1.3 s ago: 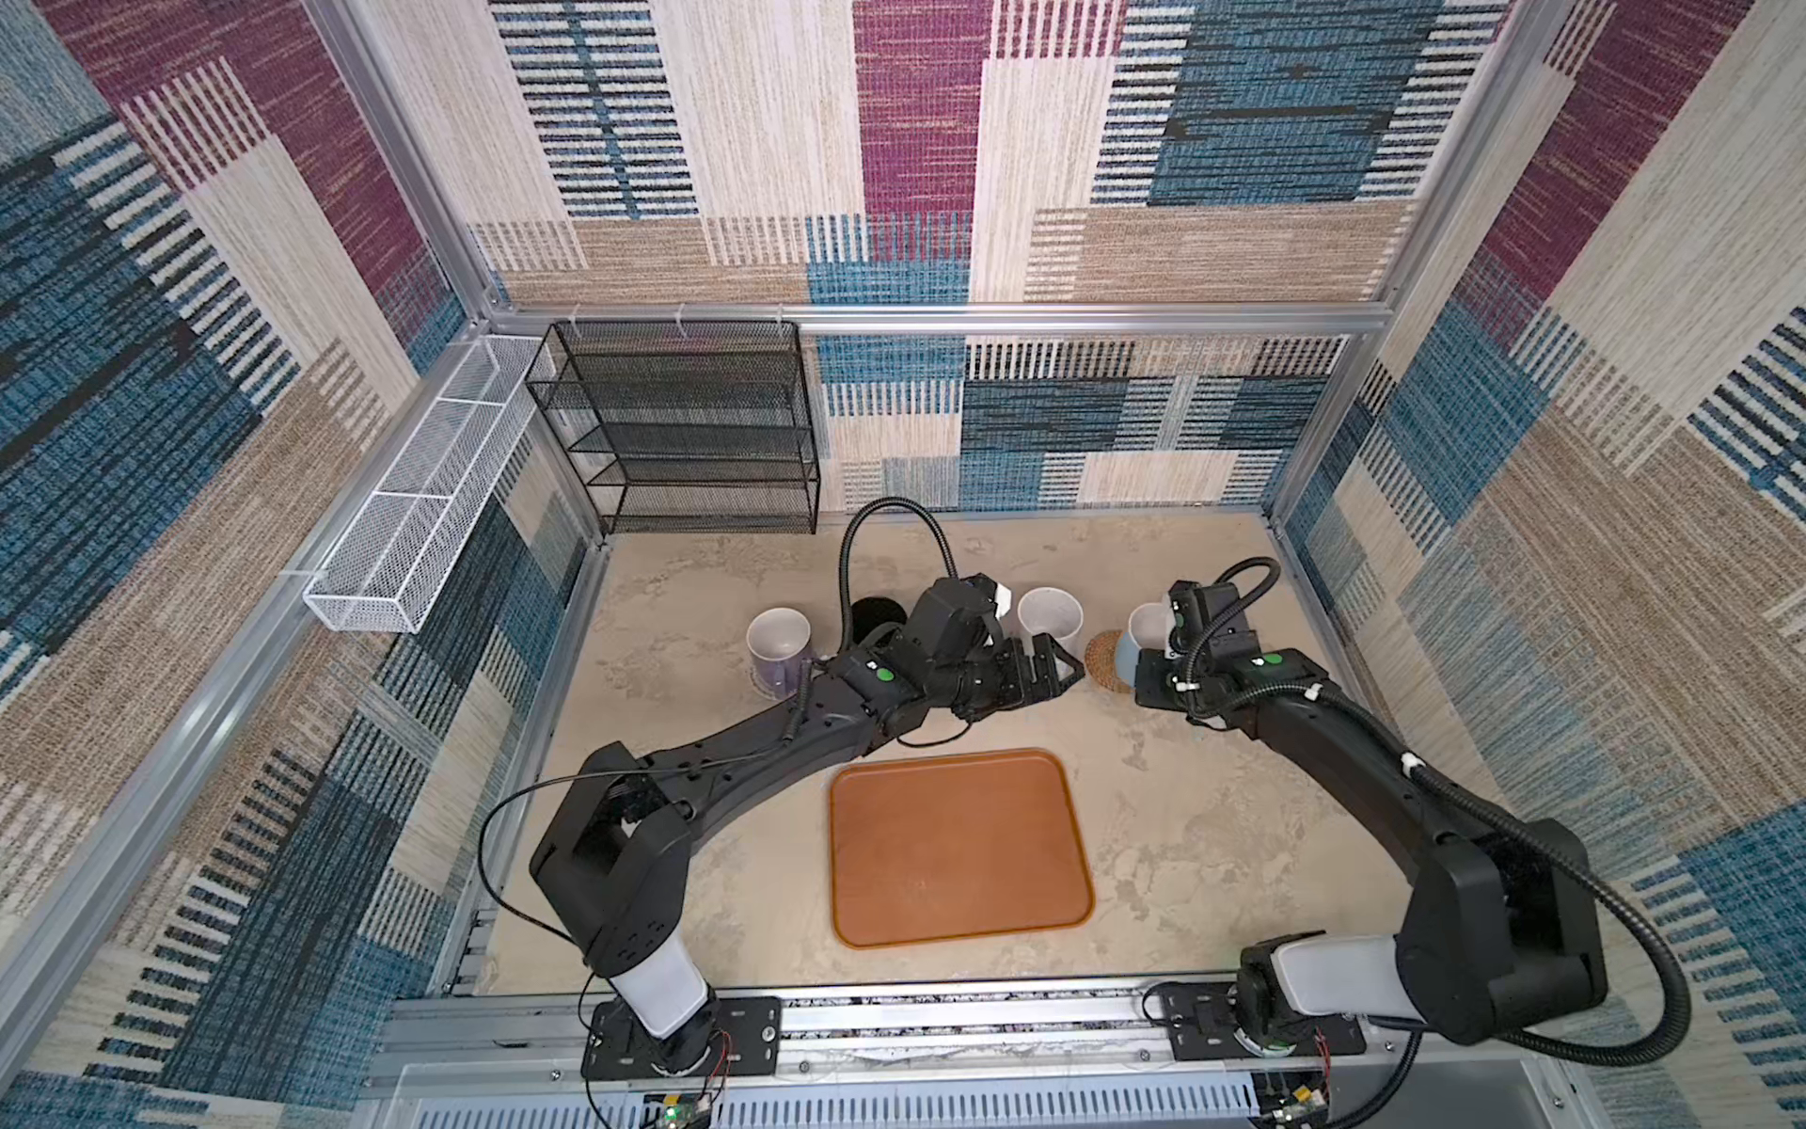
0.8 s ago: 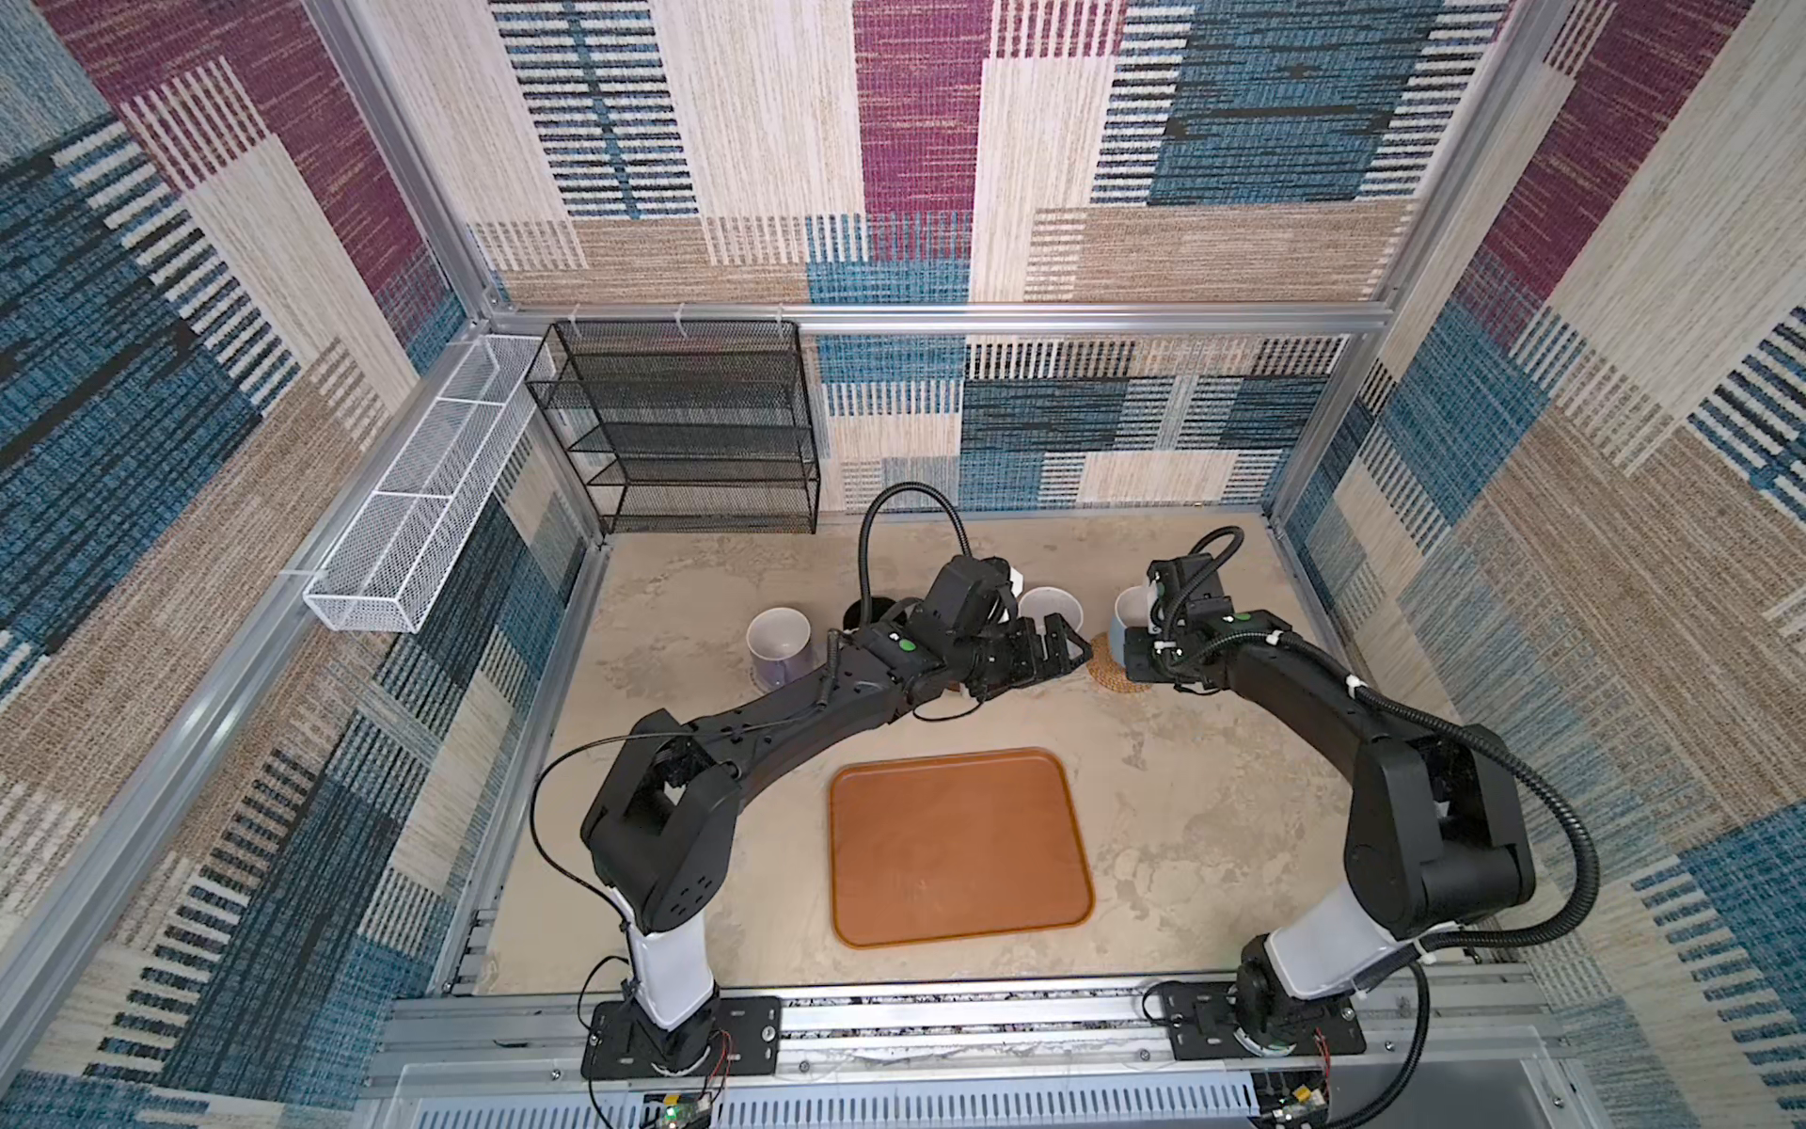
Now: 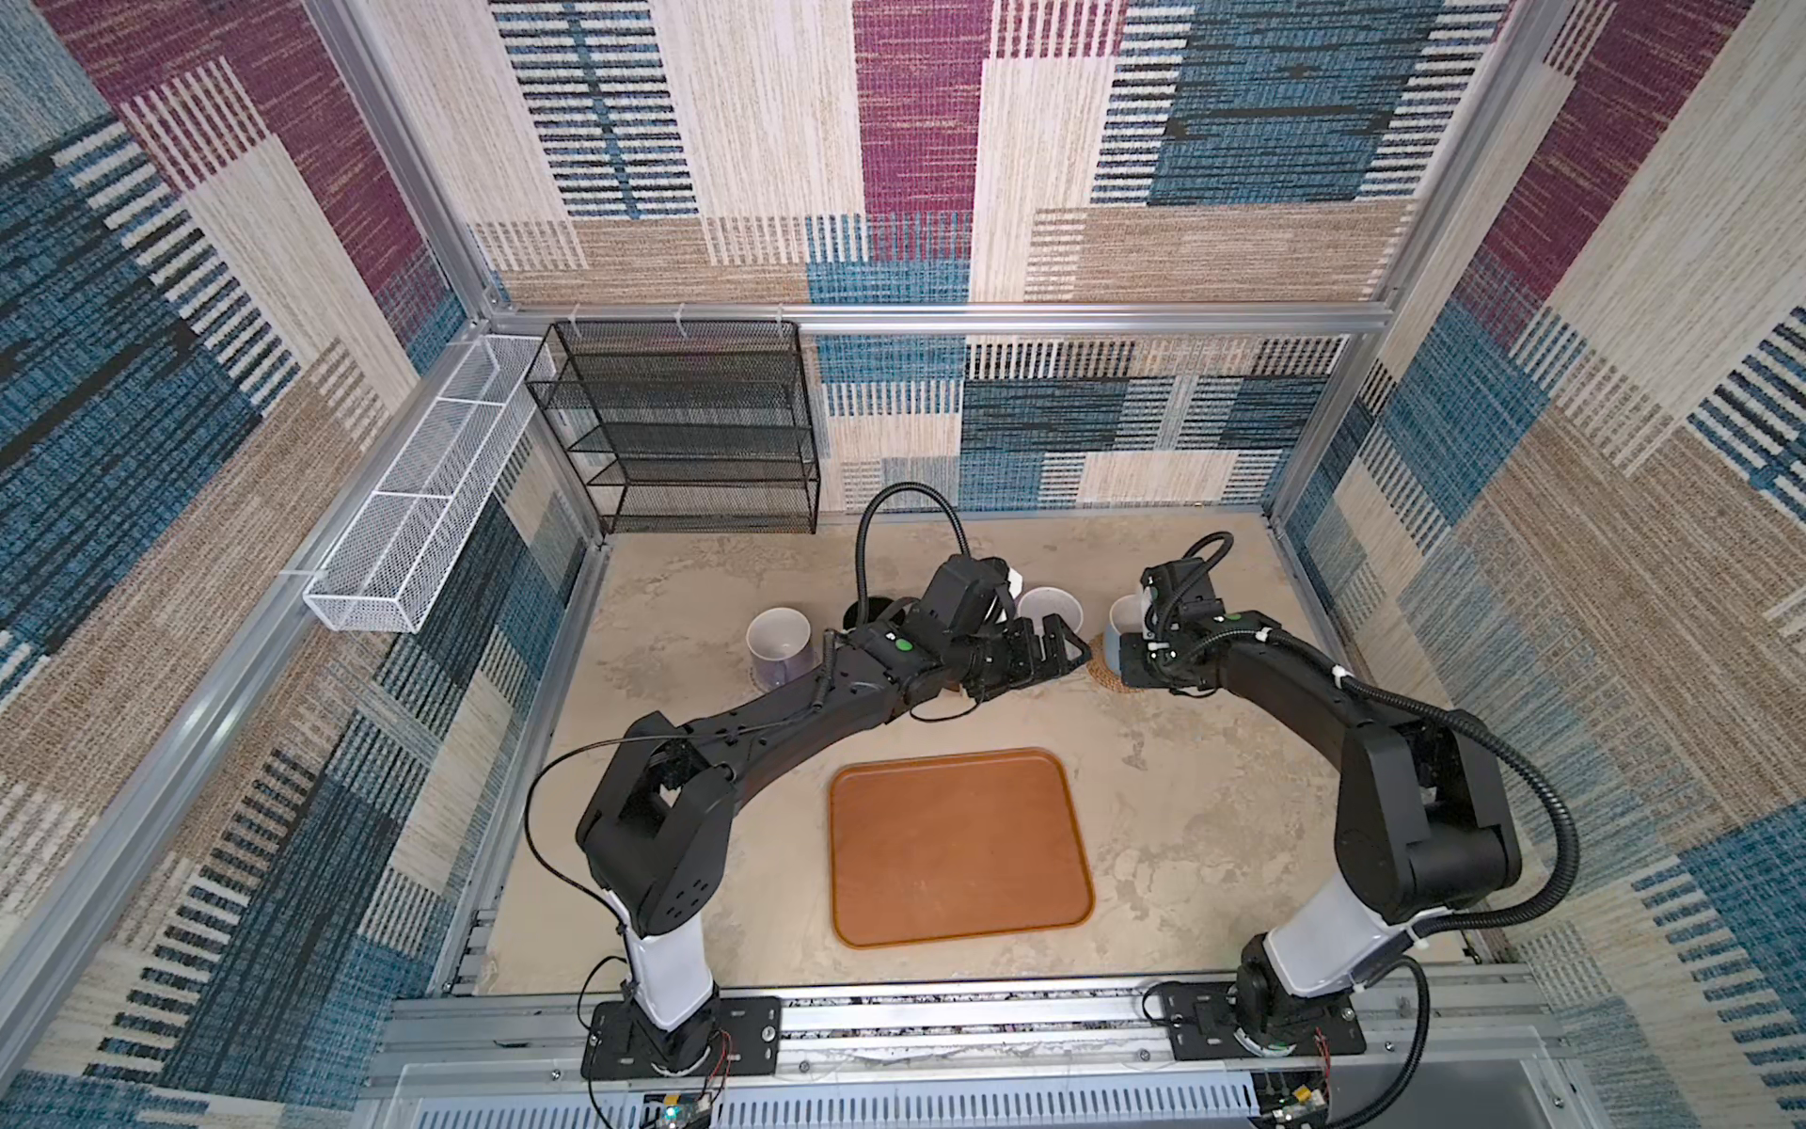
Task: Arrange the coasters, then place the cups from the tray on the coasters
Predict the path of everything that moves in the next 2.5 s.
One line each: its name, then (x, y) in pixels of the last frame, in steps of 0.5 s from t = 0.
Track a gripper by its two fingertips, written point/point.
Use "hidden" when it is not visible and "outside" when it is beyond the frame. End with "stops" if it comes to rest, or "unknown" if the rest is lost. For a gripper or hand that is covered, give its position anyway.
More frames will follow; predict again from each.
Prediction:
robot's left gripper: (1032, 675)/(1092, 655) (991, 697)/(1050, 679) (786, 661)/(866, 655) (655, 670)/(734, 663) (672, 695)/(742, 689) (678, 682)/(747, 677)
robot's right gripper: (1131, 666)/(1145, 666) (1131, 672)/(1163, 673) (1158, 645)/(1234, 660) (1196, 636)/(1272, 652) (1172, 658)/(1244, 664) (1165, 658)/(1237, 660)

